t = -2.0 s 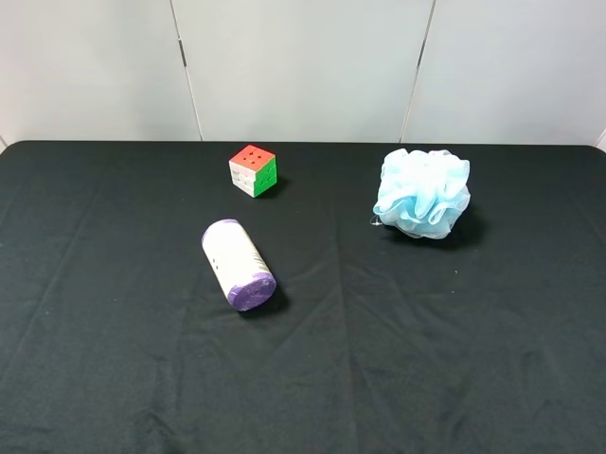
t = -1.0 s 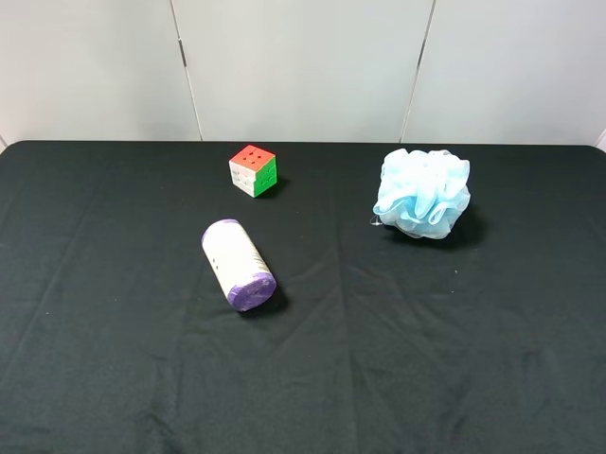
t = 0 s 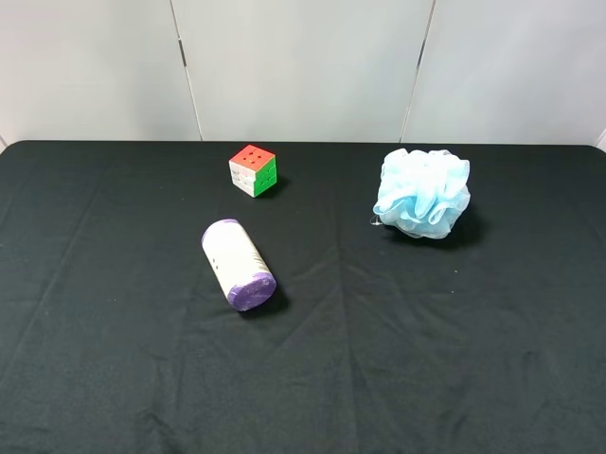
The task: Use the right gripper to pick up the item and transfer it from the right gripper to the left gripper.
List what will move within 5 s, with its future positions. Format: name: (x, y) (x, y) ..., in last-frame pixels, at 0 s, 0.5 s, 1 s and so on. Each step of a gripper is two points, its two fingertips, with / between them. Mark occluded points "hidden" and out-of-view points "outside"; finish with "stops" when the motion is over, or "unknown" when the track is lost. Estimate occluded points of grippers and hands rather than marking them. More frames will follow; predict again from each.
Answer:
light blue bath loofah: (422, 193) (422, 193) (422, 193) (422, 193) (424, 192) (441, 164) (464, 121) (453, 125) (401, 127) (364, 114) (361, 110)
left gripper: outside outside outside outside outside outside outside outside (8, 225)/(5, 216) (108, 203)/(108, 192) (235, 179)/(228, 156)
right gripper: outside outside outside (409, 179)/(458, 182) (413, 187)/(442, 188) (438, 145)/(445, 145) (461, 89)/(469, 90) (449, 85)/(459, 87) (397, 83)/(407, 85) (360, 67)/(371, 69) (352, 62)/(363, 64)

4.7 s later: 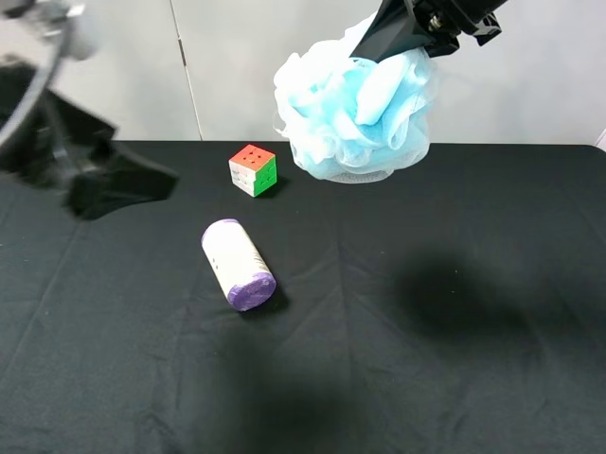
light blue bath loofah: (355, 105) (366, 114) (378, 123) (393, 124) (395, 128) (387, 121) (308, 88) (199, 76) (136, 84) (122, 90) (122, 89)
left gripper: (172, 189)/(174, 176) (285, 171)/(270, 140) (387, 154)/(359, 110) (378, 143)/(374, 133) (378, 144)/(374, 134) (366, 138)/(362, 128) (285, 104)/(282, 96) (182, 93)/(180, 85) (118, 101)/(117, 93) (102, 107)/(102, 98) (102, 106)/(102, 98)
right gripper: (352, 57)/(363, 59) (352, 67)/(363, 68) (353, 75)/(363, 77) (355, 72)/(368, 74) (338, 78)/(410, 84) (339, 61)/(411, 71) (347, 46)/(416, 60) (367, 53)/(436, 58) (480, 110)/(561, 114) (554, 231)/(604, 237) (572, 275)/(604, 281)

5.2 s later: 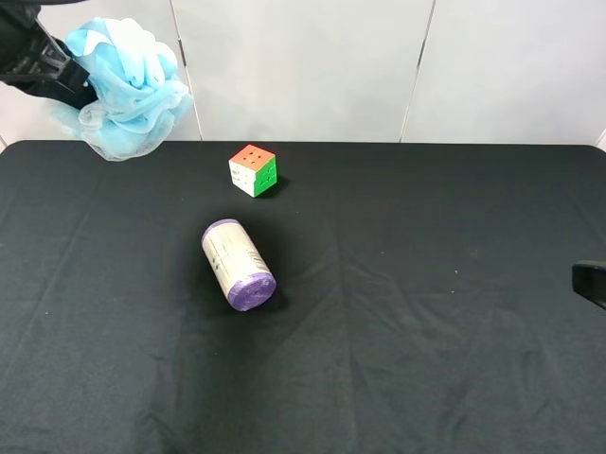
light blue bath loofah: (122, 89) (122, 89) (122, 89) (122, 90) (120, 100) (118, 130) (124, 184) (130, 220) (132, 231) (130, 236) (129, 238)
left gripper: (102, 106)/(102, 97) (102, 106)/(102, 97) (102, 106)/(102, 97) (102, 107)/(102, 98) (98, 117)/(99, 108) (95, 145)/(96, 137) (105, 196)/(109, 190) (81, 204)/(123, 214) outside outside outside
right gripper: (574, 278)/(604, 284) (582, 283)/(604, 290) (593, 316)/(604, 322) (597, 326)/(604, 333) outside outside outside outside outside outside outside

